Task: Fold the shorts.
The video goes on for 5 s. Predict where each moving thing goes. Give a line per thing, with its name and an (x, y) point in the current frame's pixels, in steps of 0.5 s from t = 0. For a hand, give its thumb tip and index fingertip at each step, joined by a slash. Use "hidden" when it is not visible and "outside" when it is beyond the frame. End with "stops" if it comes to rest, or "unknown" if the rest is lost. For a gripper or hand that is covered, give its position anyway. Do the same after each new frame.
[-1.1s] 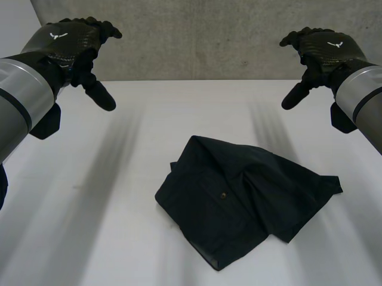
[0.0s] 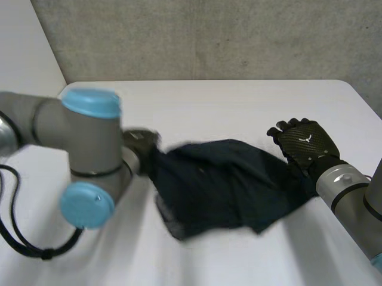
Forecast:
dark green shorts: (230, 184) (173, 116) (199, 152) (195, 164) (202, 165) (225, 171) (227, 174) (220, 175) (213, 175) (202, 74) (197, 132)
left robot hand: (156, 167)/(161, 152) (232, 143)/(239, 127) (215, 125)/(220, 94) (142, 144)/(147, 99) (136, 184)/(141, 137) (156, 176)/(161, 150) (165, 161)/(171, 146) (162, 145)/(167, 130) (158, 129)/(164, 115) outside (156, 128)/(153, 111)
right robot hand: (288, 182)/(269, 133) (284, 194)/(267, 141) (285, 180)/(272, 122) (245, 182)/(229, 120) (214, 190)/(205, 171) (269, 194)/(260, 174) (275, 185)/(265, 163) (253, 170)/(243, 148) (231, 155)/(222, 134) outside (239, 126)/(232, 109)

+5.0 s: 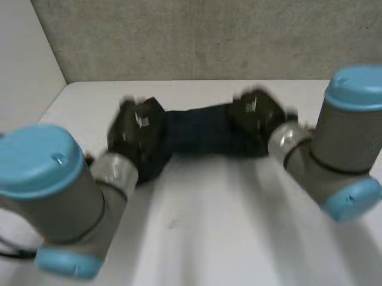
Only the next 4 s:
dark green shorts: (197, 132) (213, 173) (212, 173) (211, 170) (212, 166) (212, 161) (215, 177) (218, 193) (221, 210)
left robot hand: (156, 128)/(153, 111) (149, 206)/(160, 172) (134, 243)/(151, 186) (132, 229)/(146, 184) (134, 178)/(145, 150) (137, 127)/(143, 117) (131, 167)/(137, 154) (124, 207)/(130, 191) (118, 247)/(124, 228)
right robot hand: (239, 126)/(232, 109) (269, 192)/(249, 150) (286, 207)/(269, 166) (283, 194)/(270, 165) (279, 161)/(268, 142) (275, 127)/(267, 118) (279, 175)/(271, 164) (283, 223)/(275, 211) (286, 271)/(279, 257)

